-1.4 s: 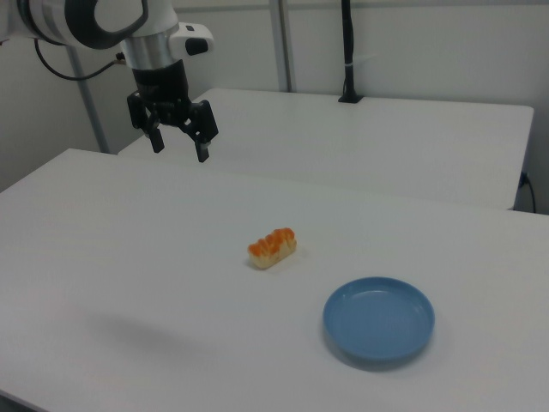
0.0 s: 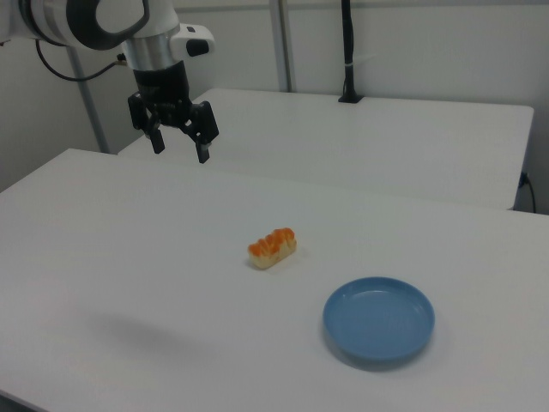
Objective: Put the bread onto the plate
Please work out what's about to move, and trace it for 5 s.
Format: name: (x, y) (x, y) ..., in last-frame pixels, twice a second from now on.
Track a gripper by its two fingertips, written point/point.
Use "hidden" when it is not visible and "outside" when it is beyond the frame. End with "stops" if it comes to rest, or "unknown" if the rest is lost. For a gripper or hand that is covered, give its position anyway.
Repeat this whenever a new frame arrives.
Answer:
orange-topped bread: (272, 248) (272, 248) (272, 248) (272, 248) (276, 244) (284, 237) (292, 229) (325, 252) (361, 285) (369, 304) (375, 318)
gripper: (204, 160)/(163, 152) (206, 164)/(165, 156) (231, 183)/(194, 173) (256, 211)/(230, 195) (268, 238)/(244, 222) (275, 257)/(253, 244) (278, 254)/(269, 249) (328, 252)/(315, 249) (370, 306)/(353, 304) (384, 329)/(364, 327) (402, 323)/(354, 318)

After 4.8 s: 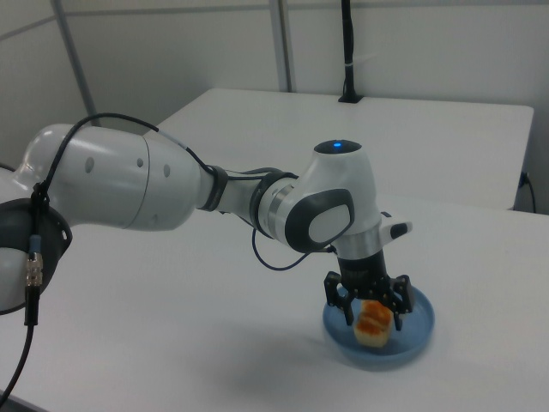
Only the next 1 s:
gripper: (398, 329)/(355, 325) (359, 270)/(321, 257) (255, 186)/(223, 172)

